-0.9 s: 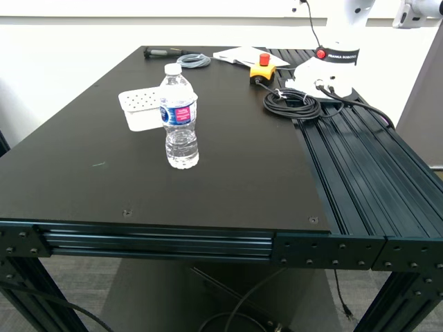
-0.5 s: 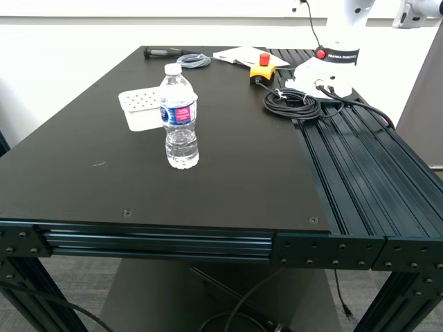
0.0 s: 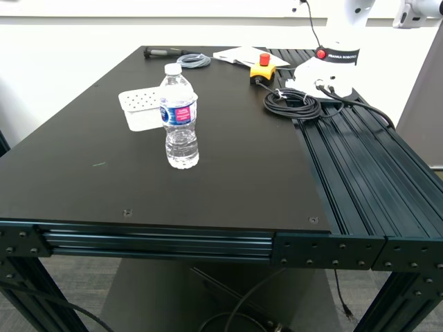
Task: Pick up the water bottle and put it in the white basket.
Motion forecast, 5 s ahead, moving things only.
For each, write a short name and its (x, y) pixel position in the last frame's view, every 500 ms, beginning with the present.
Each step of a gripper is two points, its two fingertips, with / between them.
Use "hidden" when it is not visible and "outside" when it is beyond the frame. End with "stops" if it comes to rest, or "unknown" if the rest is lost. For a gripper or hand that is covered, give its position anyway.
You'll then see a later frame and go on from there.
clear plastic water bottle: (179, 116) (179, 116) (179, 116) (179, 117) (181, 117) (186, 117) (181, 67) (154, 57) (144, 56) (147, 62) (138, 73)
black robot gripper: outside (123, 46)/(122, 42) (152, 60)/(141, 50) (172, 69)/(160, 58) (182, 72)/(175, 64) (189, 73)/(185, 68) (181, 25)/(177, 20) (153, 18)/(150, 15) (145, 21)/(141, 17) (149, 29)/(145, 25) (150, 32)/(144, 26)

